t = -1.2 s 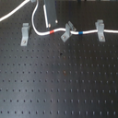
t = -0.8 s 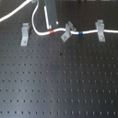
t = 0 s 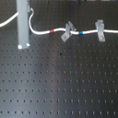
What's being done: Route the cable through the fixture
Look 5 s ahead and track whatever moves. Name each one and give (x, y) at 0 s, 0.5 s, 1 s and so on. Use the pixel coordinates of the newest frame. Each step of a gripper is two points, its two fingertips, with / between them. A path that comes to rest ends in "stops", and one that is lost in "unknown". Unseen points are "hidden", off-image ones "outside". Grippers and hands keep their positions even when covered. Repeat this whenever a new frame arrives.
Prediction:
robot gripper: (28, 12)/(29, 10) (21, 6)/(22, 5) (18, 5)/(20, 4) (19, 5)/(21, 4) outside outside (22, 7)/(24, 6) (21, 6)/(24, 5) (20, 5)/(23, 5) (20, 6)/(23, 5) (21, 8)/(23, 8)

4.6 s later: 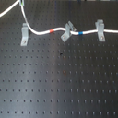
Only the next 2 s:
robot gripper: (20, 6)/(23, 5) (21, 9)/(24, 8) (21, 12)/(24, 12) (19, 11)/(21, 11) (17, 13)/(19, 13)

